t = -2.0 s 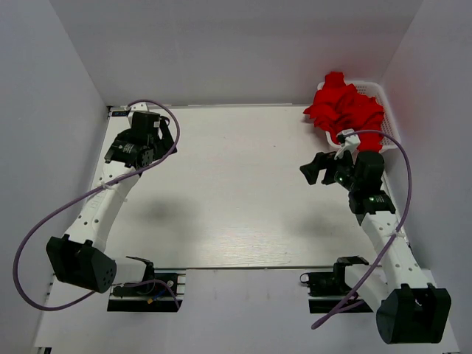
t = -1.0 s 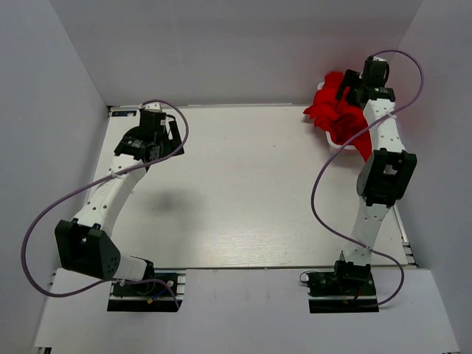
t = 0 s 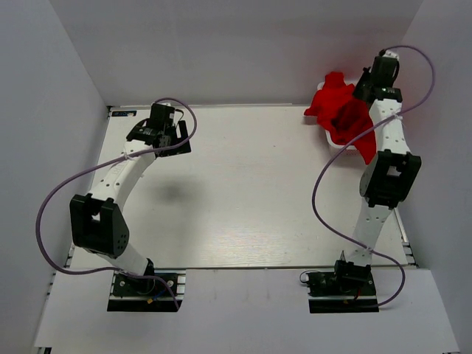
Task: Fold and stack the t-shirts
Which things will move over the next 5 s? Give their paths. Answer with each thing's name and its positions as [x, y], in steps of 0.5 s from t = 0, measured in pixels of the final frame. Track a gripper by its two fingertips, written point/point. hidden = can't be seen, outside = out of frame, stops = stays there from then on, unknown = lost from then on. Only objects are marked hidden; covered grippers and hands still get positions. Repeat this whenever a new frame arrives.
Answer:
red t-shirt: [348, 118] [356, 101] [347, 92] [316, 92] [273, 109] [246, 172] [246, 179] stops
robot's left gripper: [161, 154]/[185, 150] [162, 152]/[187, 147] [163, 155]/[187, 151] [164, 155]/[188, 150] [157, 158]/[182, 152] [158, 174]/[182, 168] [165, 183]/[188, 177] [168, 168]/[191, 162] [180, 166]/[202, 161] [203, 183]/[221, 180] [215, 181]/[215, 181]
robot's right gripper: [358, 92]/[358, 92] [389, 31]/[389, 31] outside outside [288, 16]/[288, 16] [260, 149]/[260, 149] [251, 184]/[266, 177] [268, 150]/[288, 141] [272, 158]/[293, 152] [267, 172]/[287, 170] [274, 175]/[274, 175]

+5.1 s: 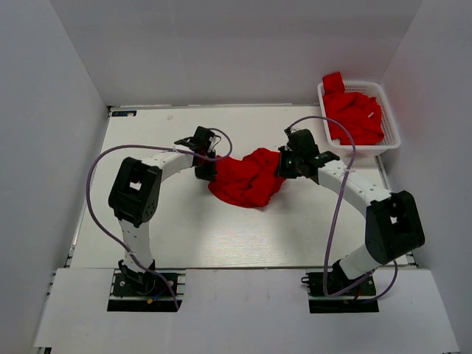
red t-shirt: [246, 178] [238, 147] [247, 133] [252, 144] [254, 168] [254, 176] [254, 170] stops
robot's left gripper: [214, 179]/[214, 179] [188, 120]/[188, 120] [145, 100]/[145, 100] [119, 95]/[119, 95] [154, 100]/[154, 100] [175, 139]/[175, 139] [172, 130]/[190, 125] [164, 121]/[183, 114] [152, 188]/[174, 178] [160, 213]/[175, 205] [171, 205]/[171, 204]
robot's right gripper: [276, 173]/[276, 173] [314, 126]/[314, 126] [363, 102]/[363, 102] [403, 96]/[403, 96] [369, 91]/[369, 91] [310, 122]/[310, 122] [292, 102]/[303, 103] [286, 98]/[307, 97] [293, 166]/[314, 170] [299, 200]/[320, 207] [294, 224]/[315, 231]

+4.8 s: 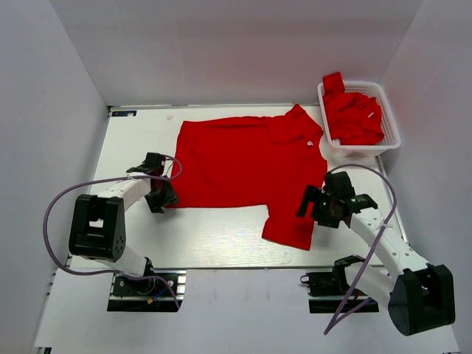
red t-shirt: [254, 168] [253, 167] [253, 166] [249, 152] [244, 130] [263, 126] [259, 137] [246, 160] [237, 184] [236, 179] [234, 175]
robot's left gripper: [163, 211]/[175, 205] [173, 203]/[173, 203] [174, 198]/[174, 198] [172, 161]/[172, 161] [140, 85]/[140, 85] [107, 54]/[107, 54] [51, 58]/[51, 58] [68, 60]/[68, 60] [160, 108]/[160, 108] [172, 120]/[172, 120] [170, 120]/[170, 120]
robot's right gripper: [296, 215]/[317, 222] [290, 235]/[311, 241] [292, 233]/[292, 233] [304, 180]/[304, 180] [357, 98]/[357, 98] [447, 45]/[447, 45] outside outside [316, 87]/[316, 87] [293, 106]/[293, 106] [291, 113]/[291, 113]

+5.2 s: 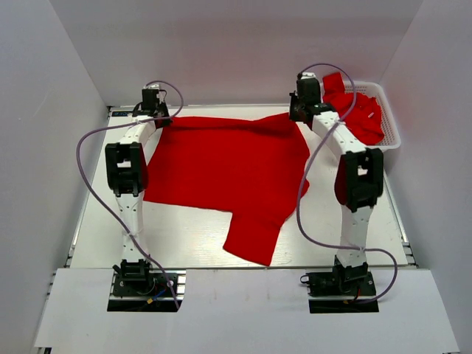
red t-shirt: [234, 176] [231, 181] [229, 185] [229, 186] [229, 186] [229, 186] [231, 184] [237, 162] [238, 156] stops
robot's left gripper: [167, 122]/[167, 122] [157, 123]/[157, 123] [156, 138]/[156, 138] [157, 149]/[157, 149] [141, 137]/[161, 131] [157, 130]/[175, 125] [163, 137]/[180, 131] [165, 127]/[181, 118] [164, 124]/[179, 114] [137, 151]/[157, 140] [142, 180]/[163, 171]
robot's right gripper: [294, 115]/[294, 115] [298, 136]/[298, 136] [294, 161]/[294, 161] [293, 182]/[293, 182] [282, 165]/[302, 170] [271, 147]/[289, 151] [271, 139]/[288, 145] [274, 117]/[288, 123] [276, 114]/[291, 118] [286, 122]/[307, 124] [291, 172]/[313, 174]

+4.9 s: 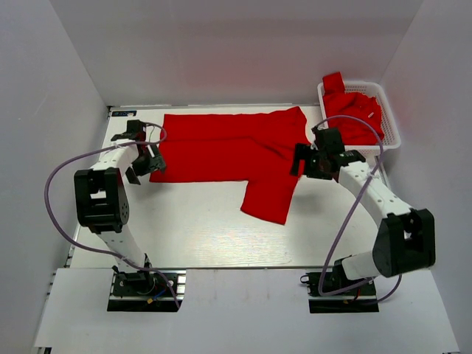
red t-shirt: [238, 156] [238, 156] [236, 156] [236, 156] [236, 156] [236, 156] [236, 159] [234, 162] [227, 160] [229, 155] [234, 150]
robot's left gripper: [141, 183]/[162, 174] [144, 181]/[163, 174] [155, 175]/[155, 175] [156, 175]/[156, 175] [158, 175]/[158, 175] [161, 176]/[161, 176] [164, 186]/[164, 186] [161, 201]/[161, 201] [161, 189]/[161, 189] [162, 182]/[162, 182] [157, 172]/[157, 172]
robot's right gripper: [291, 173]/[313, 175] [291, 173]/[313, 176] [291, 177]/[313, 179] [273, 200]/[295, 198] [268, 217]/[290, 214] [273, 217]/[287, 215] [280, 222]/[280, 222] [287, 213]/[287, 213] [279, 178]/[279, 178] [280, 146]/[280, 146] [281, 129]/[281, 129]

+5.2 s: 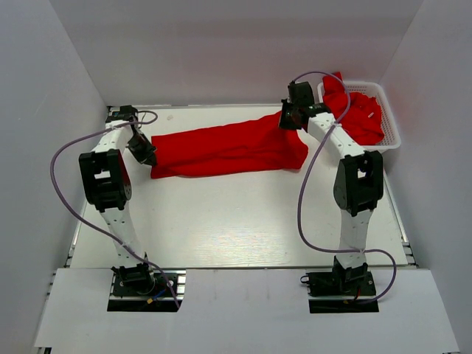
red t-shirt: [236, 148] [236, 147] [236, 147] [236, 147] [236, 147] [233, 154] [230, 161] [234, 176] [234, 176] [235, 174] [236, 170]
robot's left gripper: [156, 165]/[156, 165] [157, 164]/[157, 164] [143, 158]/[160, 147] [143, 153]/[161, 141] [170, 157]/[190, 152] [162, 165]/[182, 159] [195, 205]/[215, 202] [231, 234]/[251, 234] [218, 175]/[240, 178] [155, 165]/[175, 155] [159, 174]/[177, 162]
robot's right gripper: [281, 126]/[281, 126] [277, 119]/[277, 119] [269, 117]/[278, 118] [269, 115]/[288, 117] [266, 149]/[283, 152] [264, 149]/[282, 153] [255, 129]/[271, 133] [252, 125]/[267, 130] [252, 116]/[269, 117] [239, 164]/[258, 163] [240, 156]/[259, 156]

